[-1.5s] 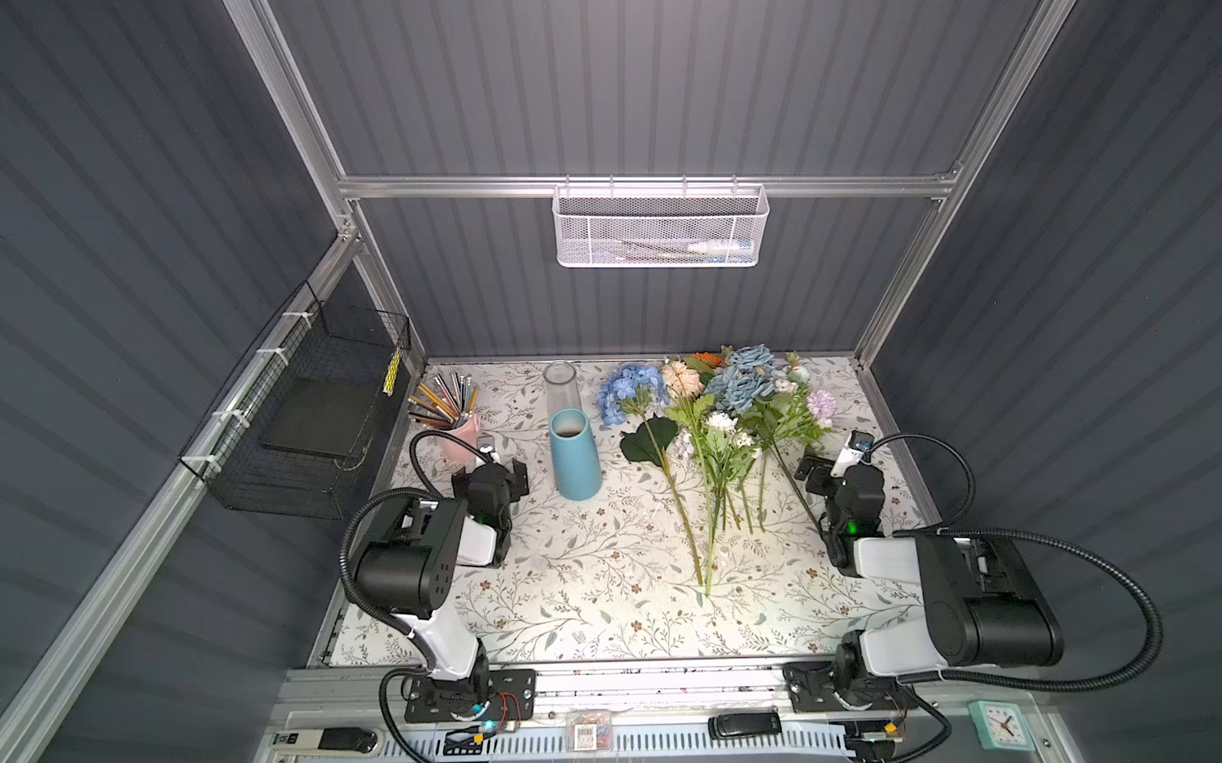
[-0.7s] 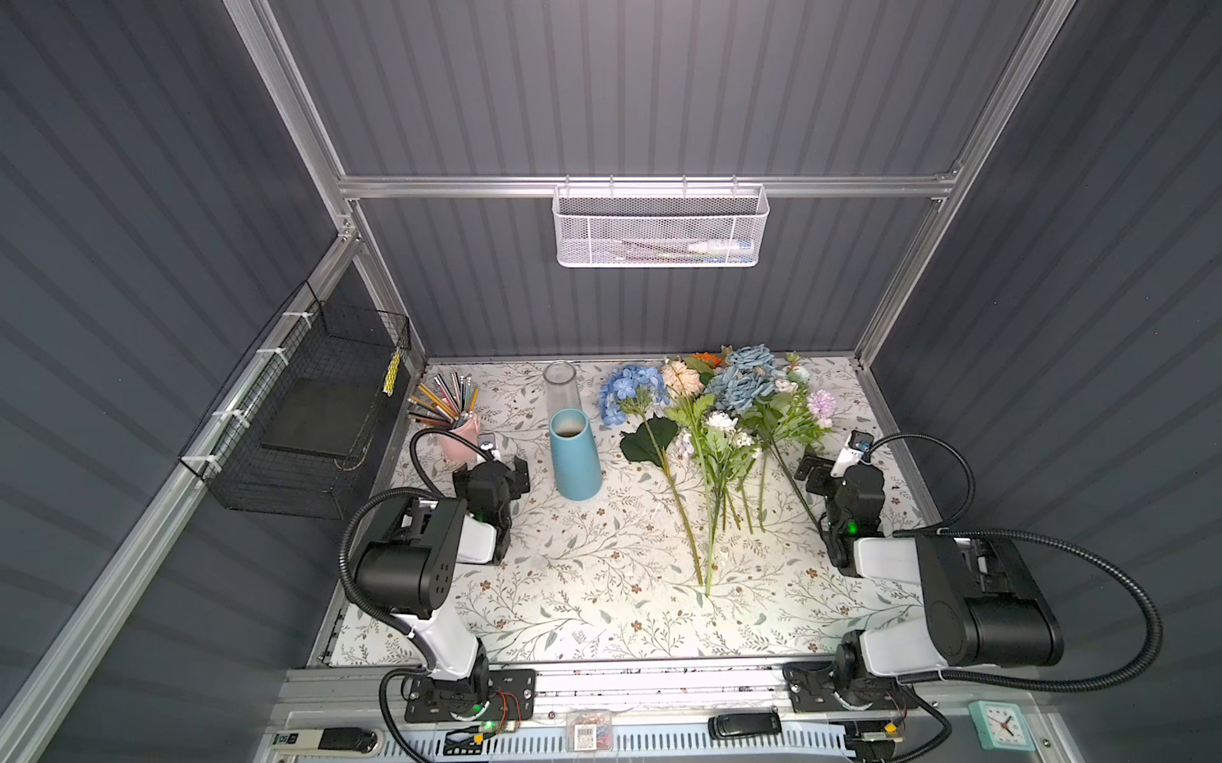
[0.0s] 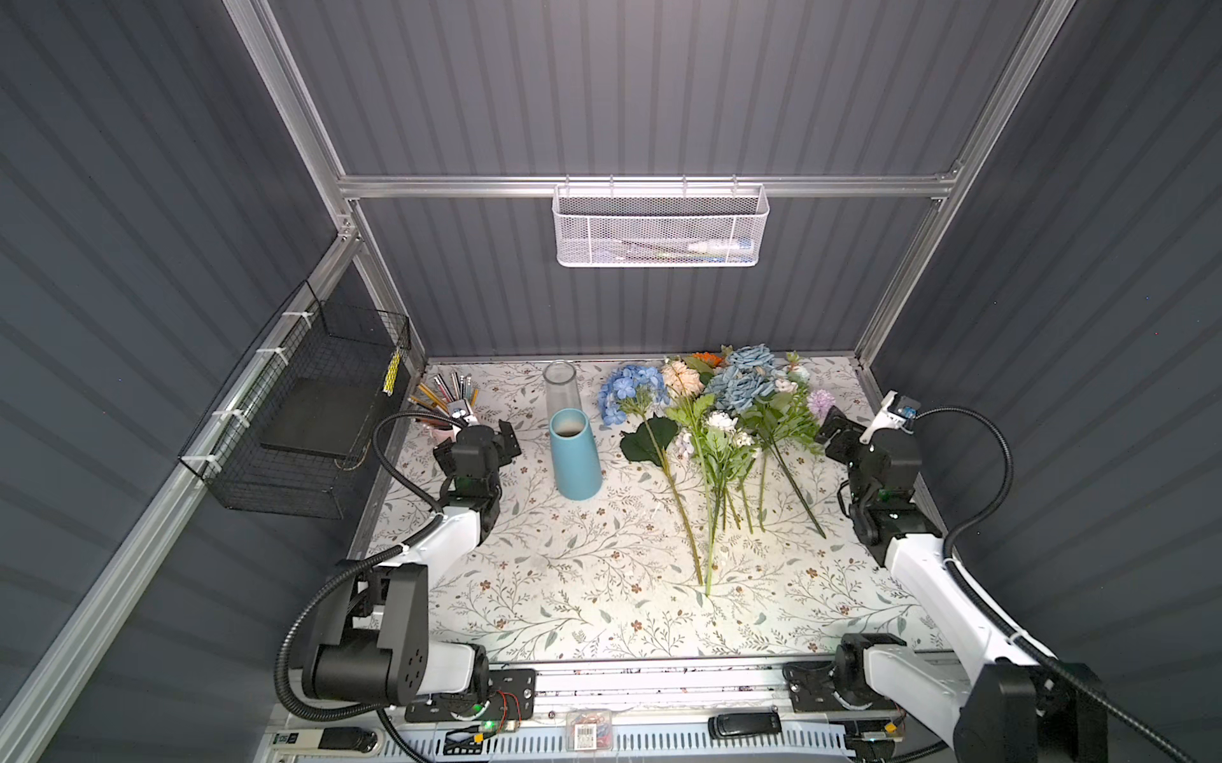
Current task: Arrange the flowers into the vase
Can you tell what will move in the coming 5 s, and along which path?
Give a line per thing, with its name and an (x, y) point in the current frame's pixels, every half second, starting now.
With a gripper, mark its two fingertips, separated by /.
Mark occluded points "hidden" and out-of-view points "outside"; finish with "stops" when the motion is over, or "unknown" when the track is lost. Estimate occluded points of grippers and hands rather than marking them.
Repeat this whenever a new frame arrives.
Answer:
blue hydrangea stem: (645, 427) (645, 427) (645, 427) (645, 427) (647, 426) (648, 393) (640, 293) (610, 202) (564, 186) (537, 222) (530, 294)
white poppy stem: (705, 465) (705, 465) (705, 465) (705, 465) (705, 465) (701, 456) (693, 439) stops
robot's left gripper: (453, 440)/(500, 424) (474, 479)/(515, 455) (497, 487)/(535, 466) (503, 485)/(541, 464) (481, 441)/(524, 421) (478, 438)/(521, 418) (474, 417)/(519, 398) (477, 410)/(517, 390) (485, 445)/(514, 420) (494, 439)/(522, 418) (509, 414)/(533, 407)
robot's right gripper: (833, 409)/(881, 430) (701, 449)/(733, 450) (656, 500)/(682, 495) (662, 498)/(683, 493) (672, 495)/(677, 494) (675, 478)/(677, 478) (666, 417)/(669, 416) (616, 336)/(618, 334) (554, 325)/(556, 323) (544, 359)/(545, 356) (560, 405)/(562, 402)

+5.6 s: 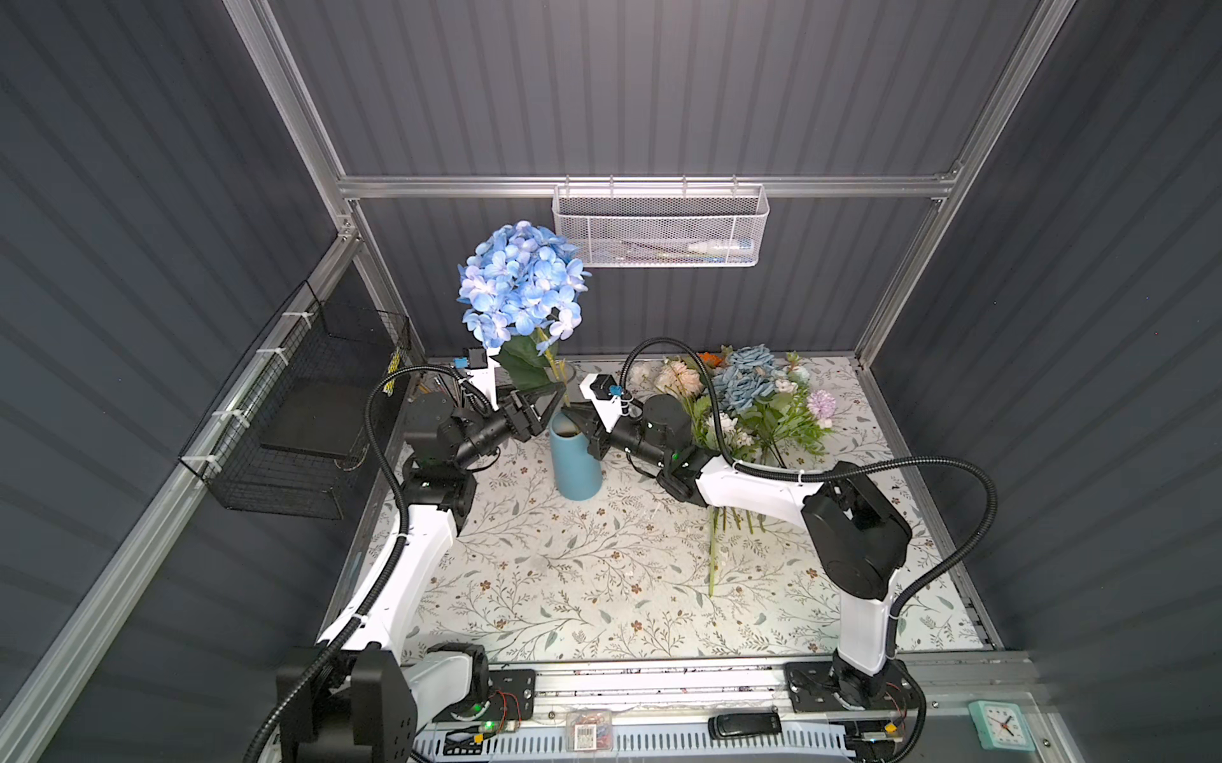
blue hydrangea stem: (529, 315) (506, 324) (495, 326) (520, 337) (558, 348) (575, 338) (543, 339) (542, 337) (548, 337) stops
teal vase: (575, 456) (579, 461) (588, 471) stops
robot's left gripper: (546, 382)/(564, 386) (550, 380)/(555, 381) (543, 379)/(546, 379) (560, 395)/(566, 396) (568, 419)/(587, 423) (555, 421)/(591, 426) (545, 415)/(586, 414) (528, 413)/(572, 409) stops
robot's right gripper: (561, 410)/(563, 407) (557, 419)/(558, 417) (549, 434)/(570, 402) (569, 435)/(600, 393) (620, 438)/(657, 403) (651, 423)/(692, 399) (687, 471)/(717, 464) (695, 488)/(713, 488) (695, 489)/(709, 490) (700, 482)/(715, 482) (697, 479)/(701, 479)

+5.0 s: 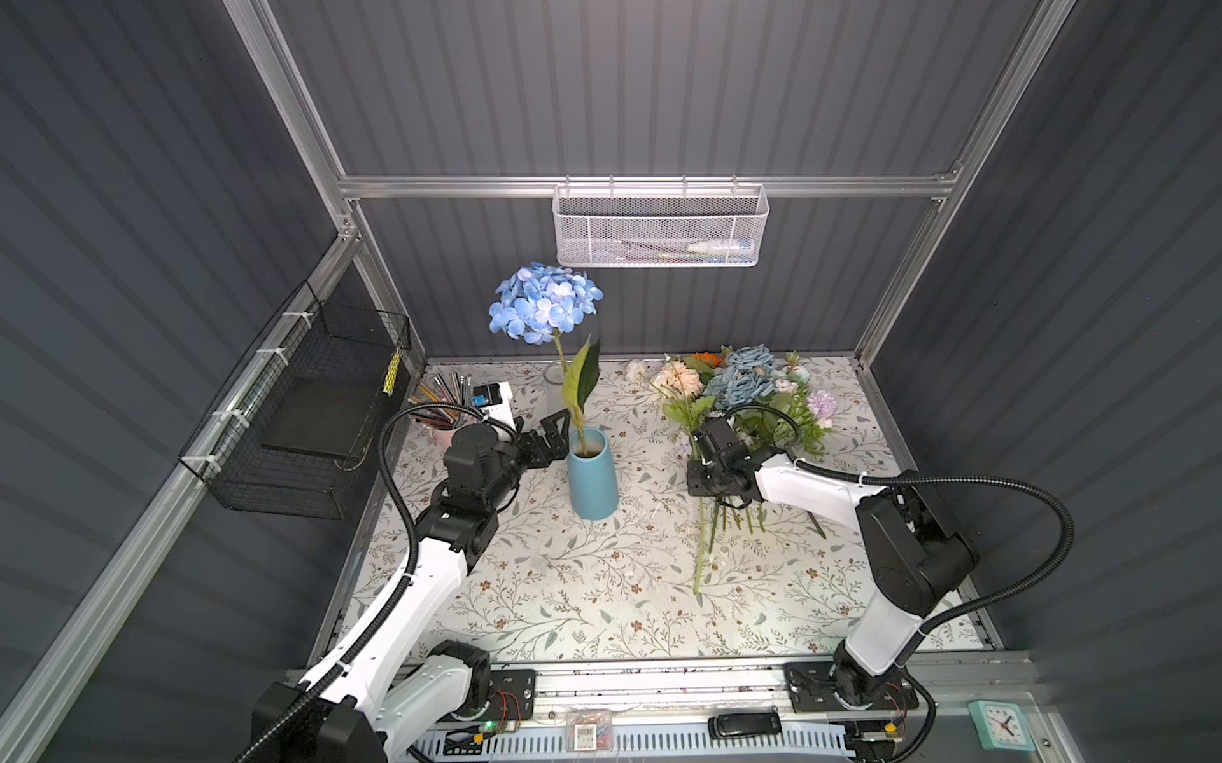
white poppy stem: (689, 431) (689, 431) (684, 391) (682, 301) (674, 220) (640, 159) (583, 152) (530, 221) (485, 318) (477, 339) (478, 340)
robot's left gripper: (524, 419)/(568, 414) (524, 419)/(568, 413) (521, 419)/(565, 413) (520, 417)/(565, 412) (504, 422)/(544, 410) (507, 429)/(545, 416) (507, 429)/(545, 417) (508, 430)/(546, 418) (511, 424)/(550, 417) (534, 384)/(556, 386) (553, 376)/(556, 377)
robot's right gripper: (697, 479)/(701, 479) (694, 486)/(705, 486) (697, 460)/(699, 460) (696, 403)/(698, 403) (684, 395)/(685, 394) (631, 364)/(632, 362) (606, 332)/(607, 330) (576, 359)/(578, 356) (564, 410)/(565, 407) (563, 423)/(564, 420) (566, 422)/(568, 419)

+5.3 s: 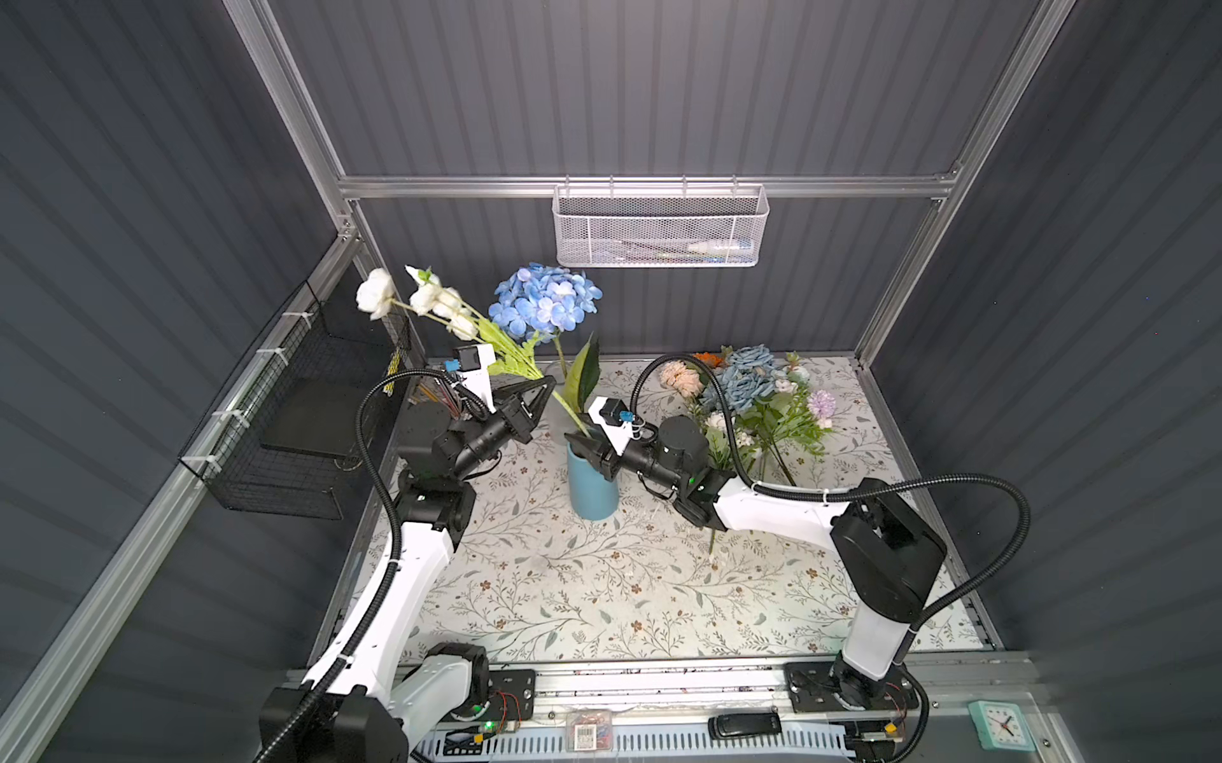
blue hydrangea stem: (554, 336) (556, 335) (557, 334) (603, 329) (592, 326) (573, 328) stops
white poppy stem: (479, 341) (487, 346) (495, 351) (528, 334) (514, 338) stops
dusty blue rose bunch: (754, 402) (754, 402) (754, 402) (754, 402) (754, 402) (754, 402) (754, 402) (754, 402) (756, 402) (763, 399) (779, 361)
robot's left gripper: (552, 379)/(554, 380) (566, 394)/(568, 395) (569, 396)/(576, 397) (550, 419)/(594, 424) (543, 418)/(588, 422) (537, 417)/(584, 419) (531, 414)/(579, 415) stops
robot's right gripper: (565, 435)/(577, 416) (584, 439)/(619, 397) (644, 415)/(692, 393) (702, 428)/(750, 424) (755, 455)/(795, 456) (774, 464)/(802, 466) (769, 467)/(793, 468) (772, 463)/(781, 464) (768, 465)/(778, 465) (769, 464)/(771, 464) (774, 424)/(776, 424)

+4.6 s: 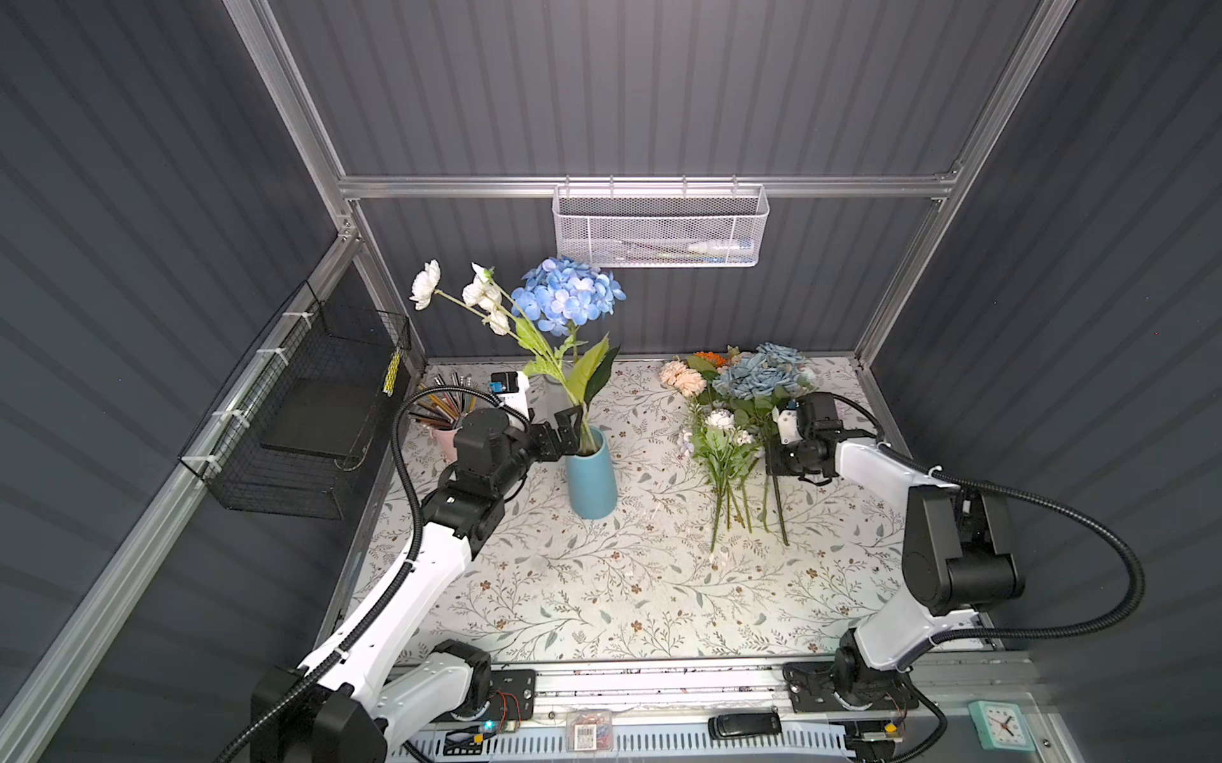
white poppy stem: (510, 328) (508, 330) (508, 330) (514, 330) (514, 330) (516, 329) (522, 324) (522, 321) (528, 314) stops
dusty blue rose bunch: (764, 399) (782, 355) (800, 301) (699, 286) (635, 268) (582, 280) (555, 312) (543, 338) (536, 362) (536, 379) (542, 387)
robot's left gripper: (536, 411)/(582, 410) (537, 409)/(582, 407) (534, 408)/(580, 406) (529, 408)/(576, 407) (524, 414)/(571, 413) (505, 425)/(548, 418) (526, 419)/(565, 420) (540, 410)/(575, 415) (541, 413)/(575, 416) (539, 412)/(573, 412) (539, 423)/(573, 421)
robot's right gripper: (769, 461)/(771, 461) (773, 421)/(774, 421) (757, 389)/(758, 389) (671, 392)/(672, 391) (614, 371)/(614, 369) (576, 374)/(576, 372) (562, 388)/(562, 386) (561, 421)/(561, 419) (565, 435)/(566, 433) (566, 446)/(571, 435) (580, 457)/(592, 430)

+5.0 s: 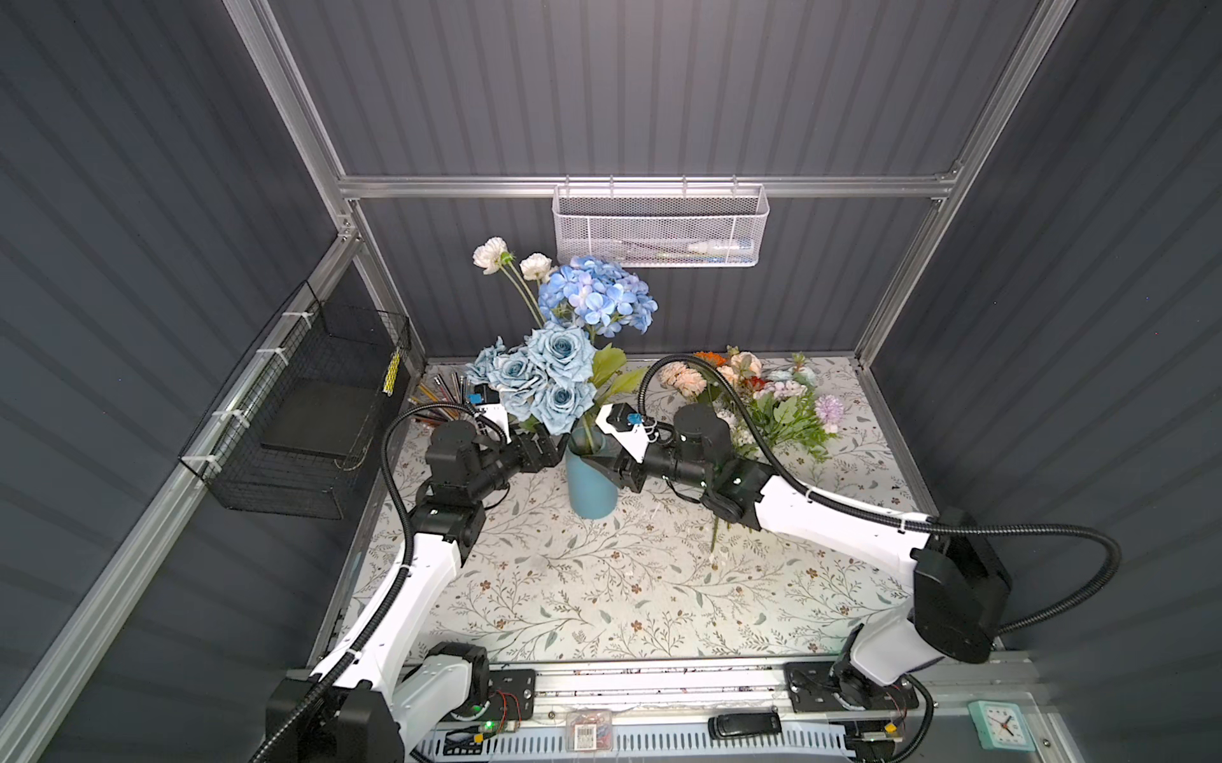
white and lilac bouquet: (722, 450) (722, 450) (722, 450) (722, 450) (722, 450) (720, 449) (720, 448) (726, 425) (737, 357) (691, 322) (640, 336)
robot's right gripper: (582, 457)/(595, 429) (648, 431)/(674, 412) (712, 436)/(741, 438) (704, 490)/(726, 500) (704, 492)/(722, 501) (708, 487)/(717, 491) (707, 487)/(713, 490) (711, 471)/(714, 473) (721, 406)/(723, 407) (669, 385)/(671, 383) (610, 385)/(611, 382)

